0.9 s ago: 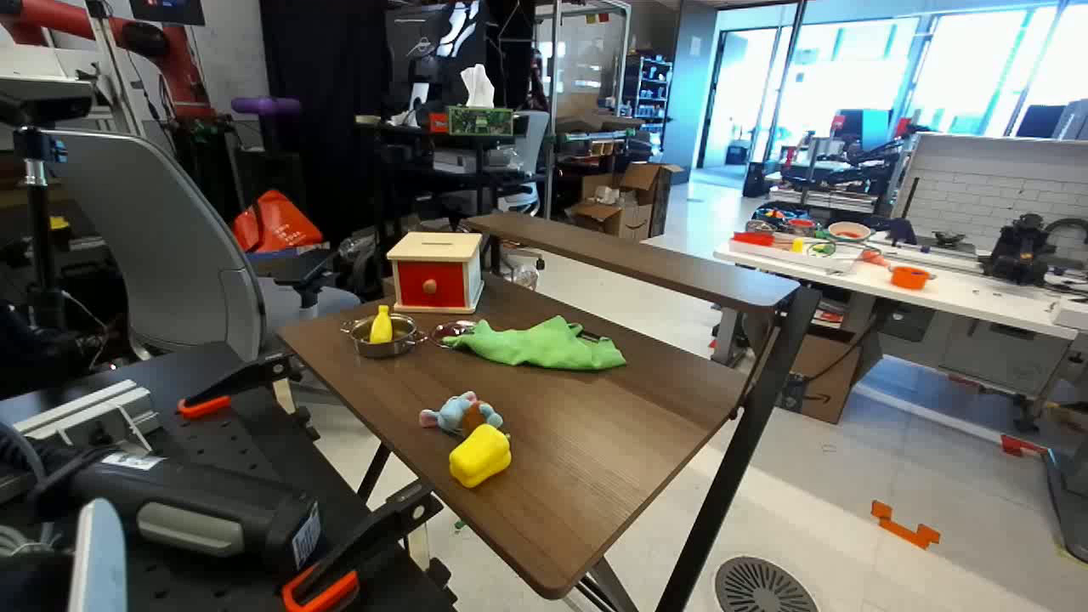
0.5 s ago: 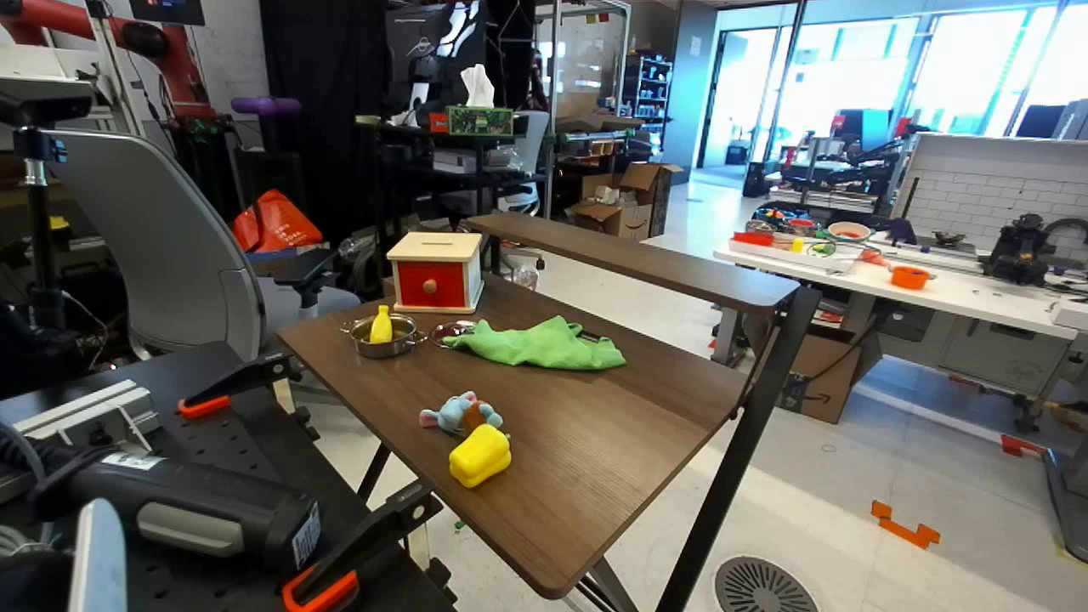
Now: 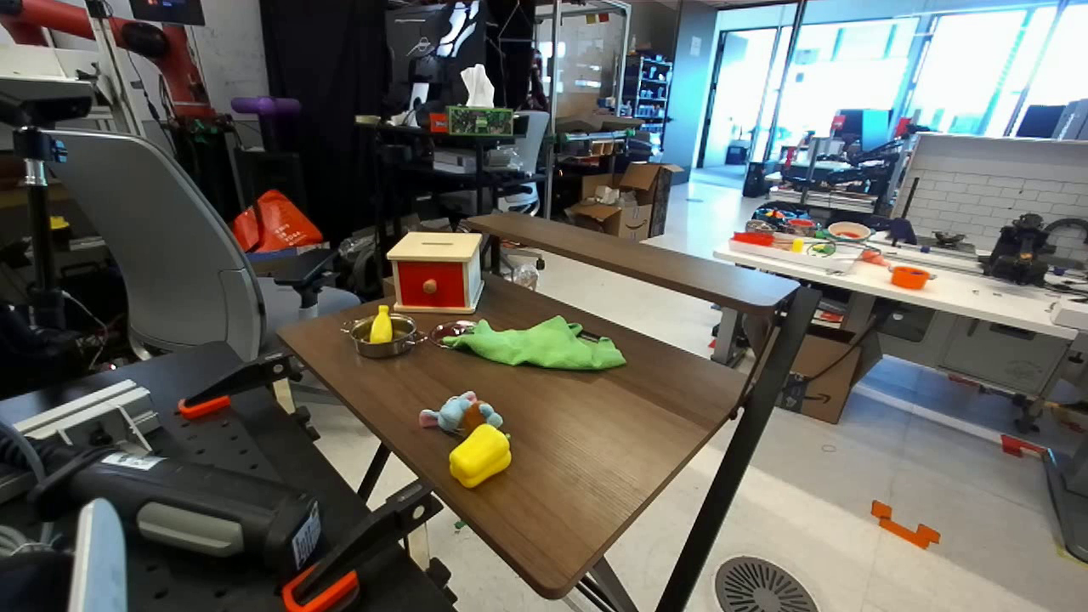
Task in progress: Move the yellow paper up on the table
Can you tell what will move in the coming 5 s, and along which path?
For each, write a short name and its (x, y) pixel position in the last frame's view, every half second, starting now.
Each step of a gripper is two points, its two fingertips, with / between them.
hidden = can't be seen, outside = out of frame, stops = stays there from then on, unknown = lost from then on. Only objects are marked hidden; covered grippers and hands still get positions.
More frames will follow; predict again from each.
yellow toy bell pepper: (479, 456) (479, 456) (479, 456) (479, 456) (479, 456) (479, 456) (480, 457) (486, 447) (518, 404) (601, 342) (637, 353)
gripper: outside outside (352, 67)/(300, 73) (453, 262)/(400, 236) (487, 379)/(441, 337) (496, 445)/(454, 397) (501, 483)/(462, 433) (499, 474)/(478, 449) (530, 419)/(510, 394) (619, 361)/(598, 335) (656, 370)/(638, 345)

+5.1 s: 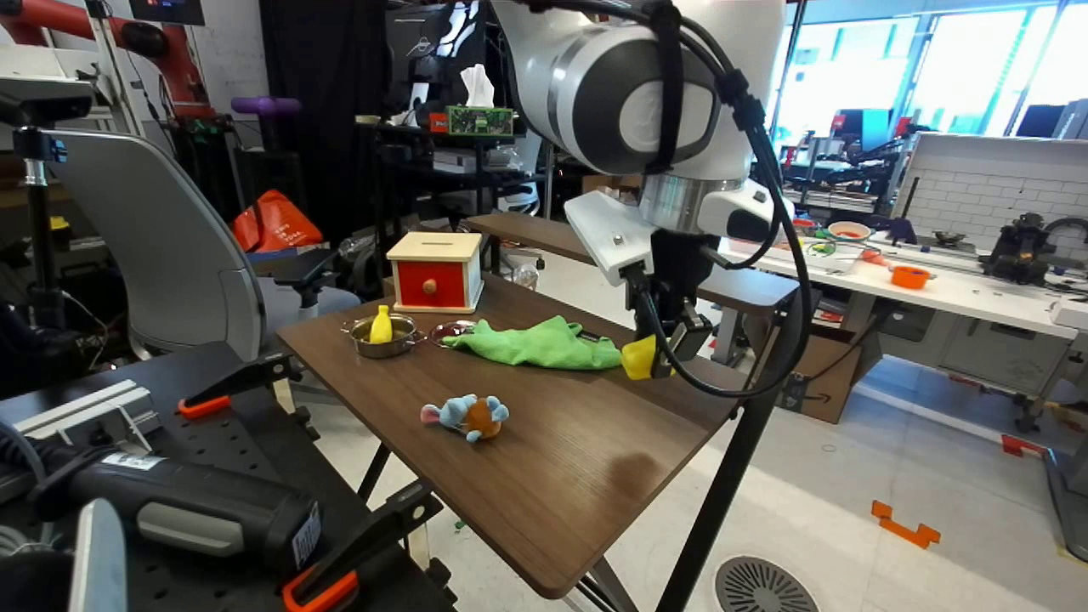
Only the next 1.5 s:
yellow toy bell pepper: (646, 357) (657, 383) (661, 389) (665, 394)
gripper: (659, 377)/(642, 352) (667, 402)/(653, 378) (678, 418)/(660, 386) (687, 408)/(661, 364)

